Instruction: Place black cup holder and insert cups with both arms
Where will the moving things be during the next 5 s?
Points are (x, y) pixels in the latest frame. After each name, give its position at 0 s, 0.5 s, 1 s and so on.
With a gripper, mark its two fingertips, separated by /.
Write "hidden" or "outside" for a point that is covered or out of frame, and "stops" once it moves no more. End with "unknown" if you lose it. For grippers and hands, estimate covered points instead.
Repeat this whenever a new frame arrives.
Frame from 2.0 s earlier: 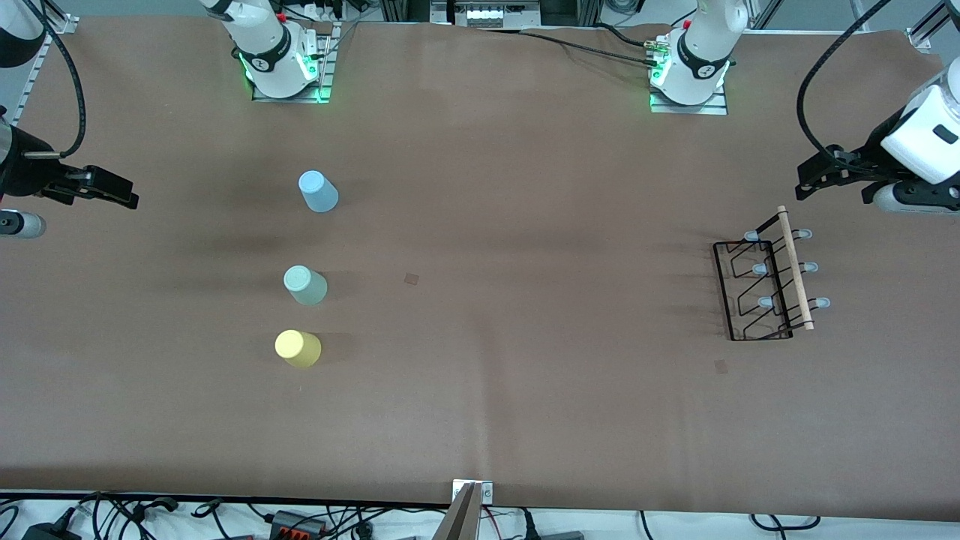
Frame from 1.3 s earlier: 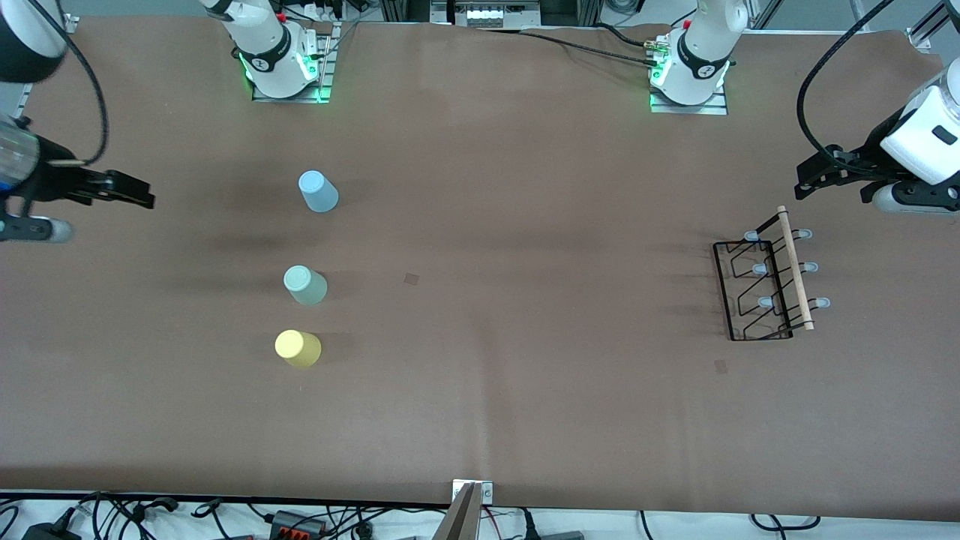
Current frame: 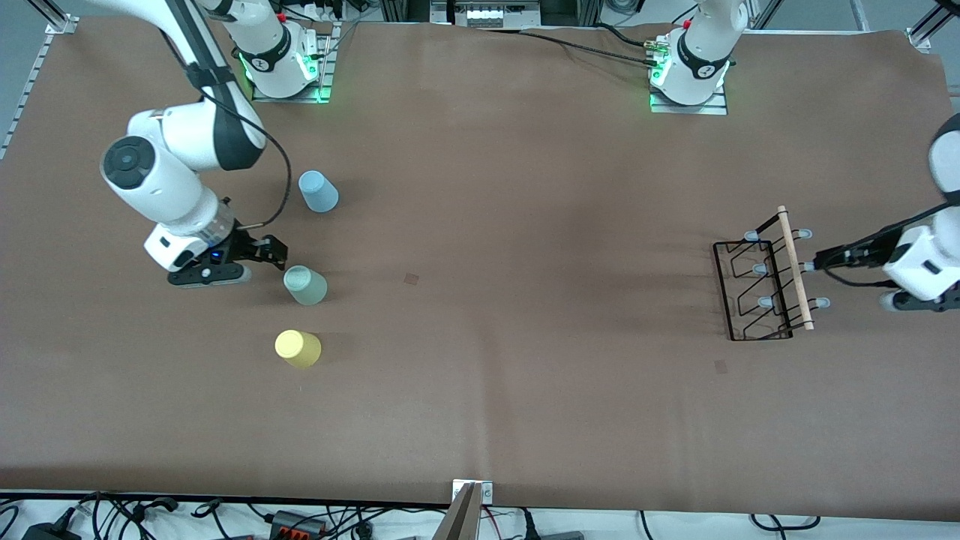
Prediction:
black wire cup holder with wooden handle: (766, 280) (766, 280) (767, 280) (755, 279) (689, 269) (623, 260) (541, 257) (534, 251) stops
pale green cup: (306, 285) (306, 285) (306, 285) (306, 285) (306, 285) (306, 285) (306, 285) (306, 285) (304, 287) (302, 278) (332, 230)
robot's left gripper: (817, 265)/(867, 262) (783, 277)/(818, 278) (792, 276)/(802, 276) (793, 274)/(800, 275) (746, 268)/(754, 269) (631, 249)/(638, 251) (546, 245)/(553, 246) (536, 242)/(544, 243) (531, 242)/(545, 243) (567, 247)/(612, 254) (725, 261)/(775, 273)
robot's right gripper: (237, 272)/(280, 267) (270, 284)/(311, 279) (276, 284)/(316, 279) (280, 281)/(318, 277) (281, 281)/(319, 277) (280, 281)/(318, 278) (280, 284)/(318, 281) (280, 285)/(318, 282) (286, 287)/(314, 285) (274, 279)/(303, 276) (308, 220)/(341, 223)

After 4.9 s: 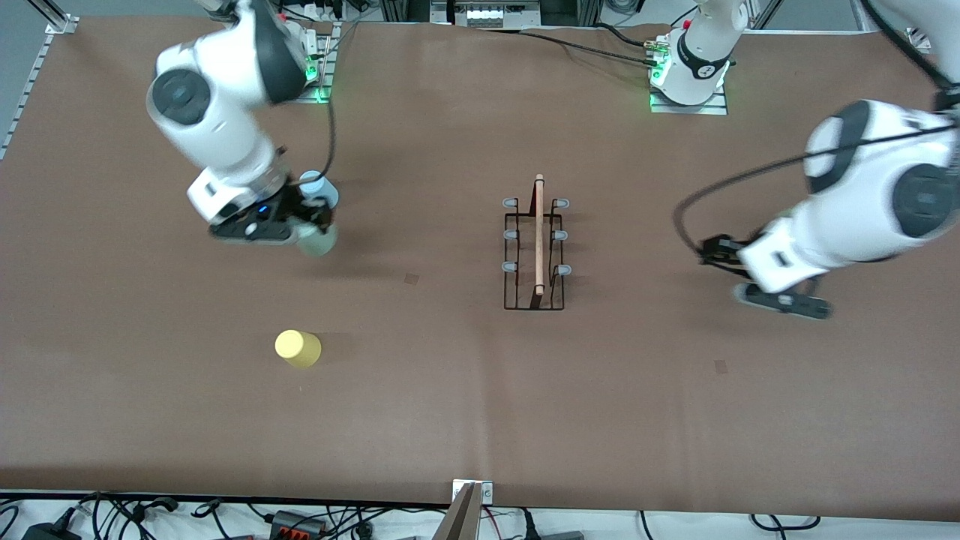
pale green cup: (312, 235) (427, 202) (487, 196) (506, 199) (506, 211) stops
yellow cup: (298, 348) (298, 348) (298, 348) (298, 348) (298, 348) (298, 348) (298, 348) (298, 348) (298, 348) (298, 351) (335, 313)
robot's left gripper: (702, 259)/(751, 271) (817, 239)/(875, 250) (843, 220)/(903, 227) (833, 203)/(894, 210) stops
robot's right gripper: (290, 230)/(322, 232) (420, 184)/(451, 193) (474, 184)/(502, 196) (493, 185)/(521, 195) (493, 191)/(528, 203) (390, 213)/(436, 226) (255, 287)/(302, 290) (249, 339)/(293, 338) (267, 353)/(309, 351) (279, 355)/(308, 353) (281, 329)/(314, 328)

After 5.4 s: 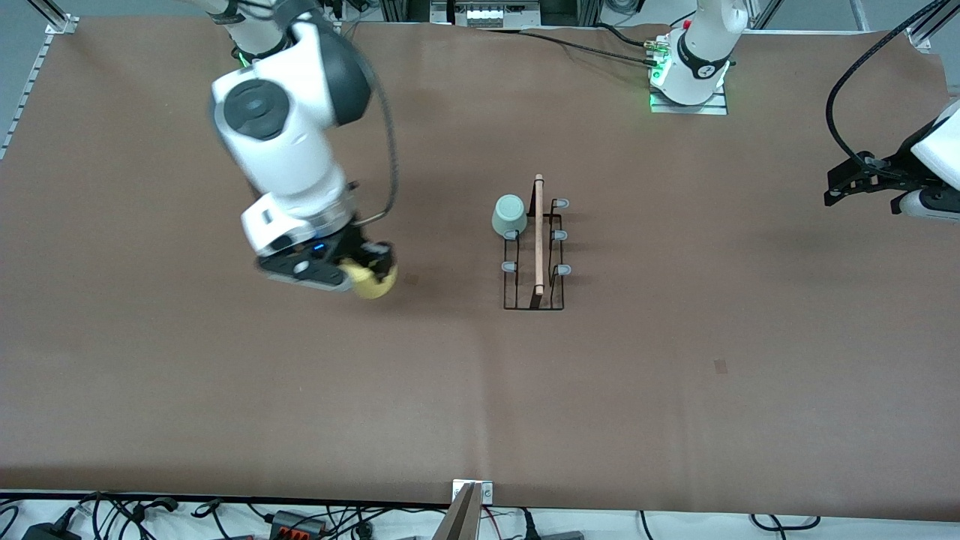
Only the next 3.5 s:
yellow cup: (369, 278) (477, 263) (501, 272) (509, 273) stops
robot's right gripper: (349, 271)/(383, 278) (455, 255)/(486, 265) (482, 268)/(512, 276) (488, 269)/(517, 276) (481, 267)/(523, 278) (334, 274)/(383, 289) (127, 237)/(186, 249) (74, 206)/(135, 211)

